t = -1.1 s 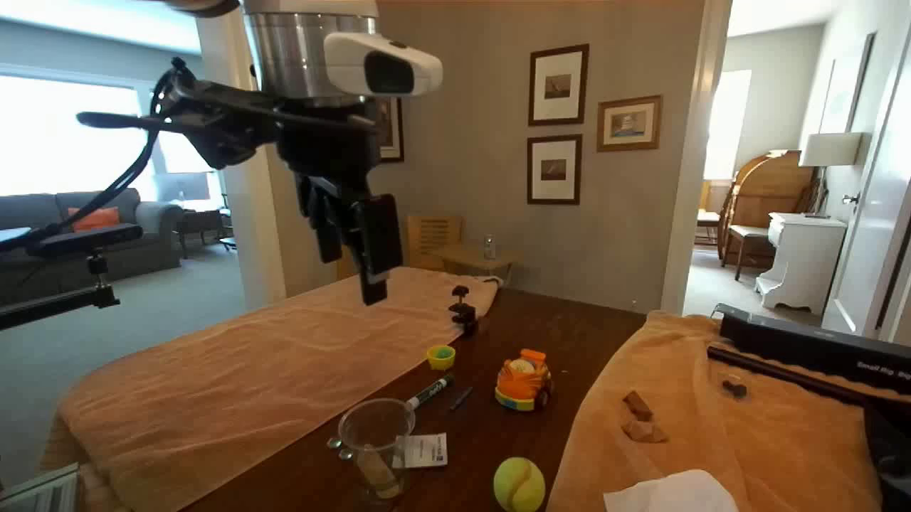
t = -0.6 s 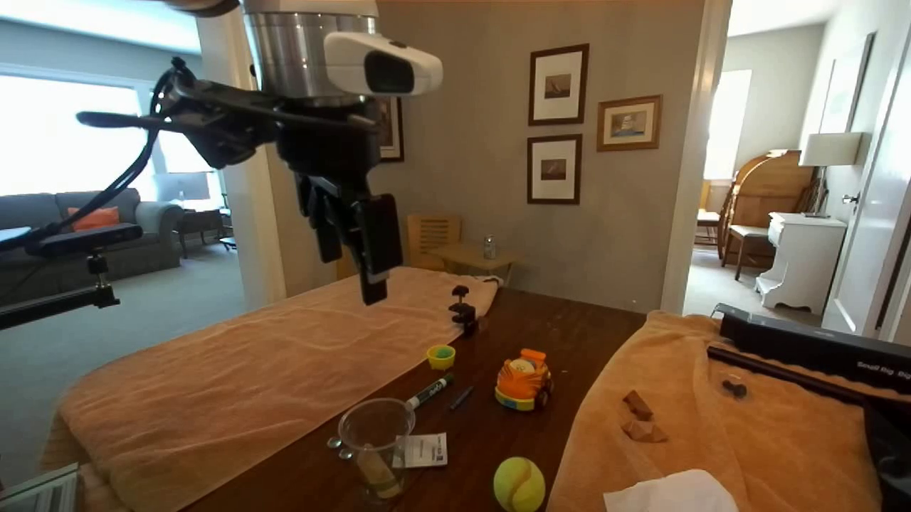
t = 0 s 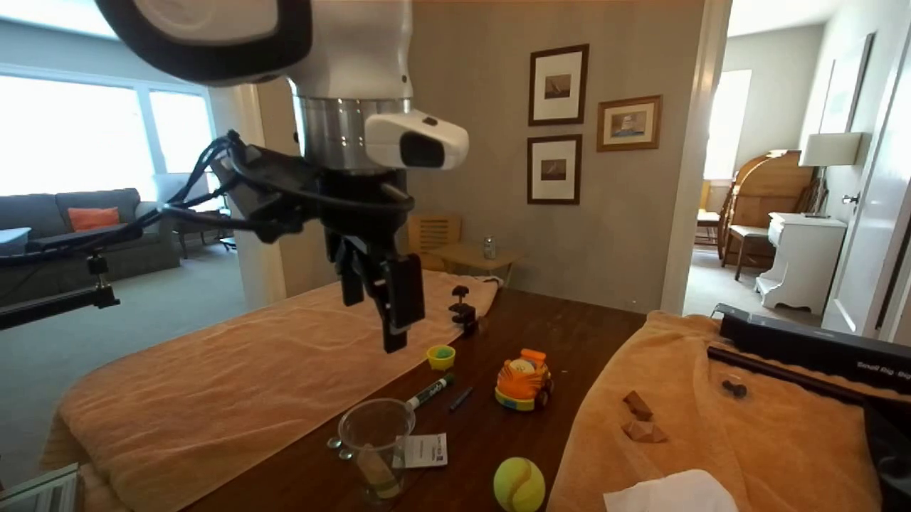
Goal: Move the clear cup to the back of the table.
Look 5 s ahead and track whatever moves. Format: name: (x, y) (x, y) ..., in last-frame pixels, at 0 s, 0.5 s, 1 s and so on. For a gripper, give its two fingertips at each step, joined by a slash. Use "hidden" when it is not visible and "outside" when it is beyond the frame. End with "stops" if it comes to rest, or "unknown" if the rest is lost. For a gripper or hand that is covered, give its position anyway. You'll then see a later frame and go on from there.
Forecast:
clear plastic cup: (379, 448) (379, 448) (379, 448) (378, 448) (374, 446) (358, 420) (350, 391) (390, 340) (429, 289) (463, 292) (484, 316)
gripper: (396, 347)/(358, 306) (419, 410)/(381, 365) (418, 458)/(379, 410) (408, 472)/(379, 436) (392, 456)/(385, 447) (389, 449)/(387, 446) (359, 386)/(357, 383) (399, 302)/(398, 299) (440, 275)/(439, 273) (474, 290)/(473, 288) (495, 314)/(493, 311)

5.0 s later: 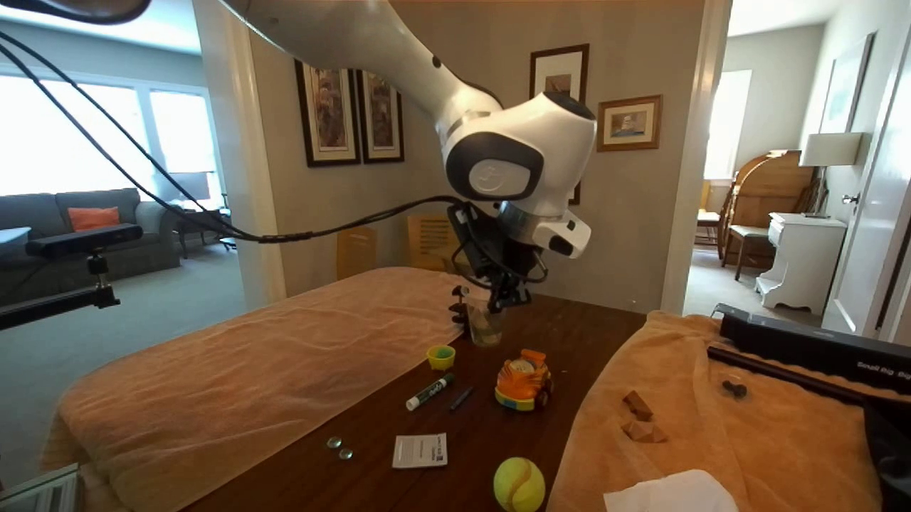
clear plastic cup: (484, 316) (475, 340) (466, 354) (464, 351) (467, 350) (472, 350) stops
gripper: (495, 314)/(493, 311) (485, 340)/(484, 338) (477, 355)/(476, 353) (473, 349)/(472, 347) (479, 343)/(478, 341) (483, 347)/(481, 345) (484, 350)/(483, 348) (487, 355)/(481, 345) (484, 354)/(466, 328) (455, 332)/(431, 300) (391, 356)/(353, 321)

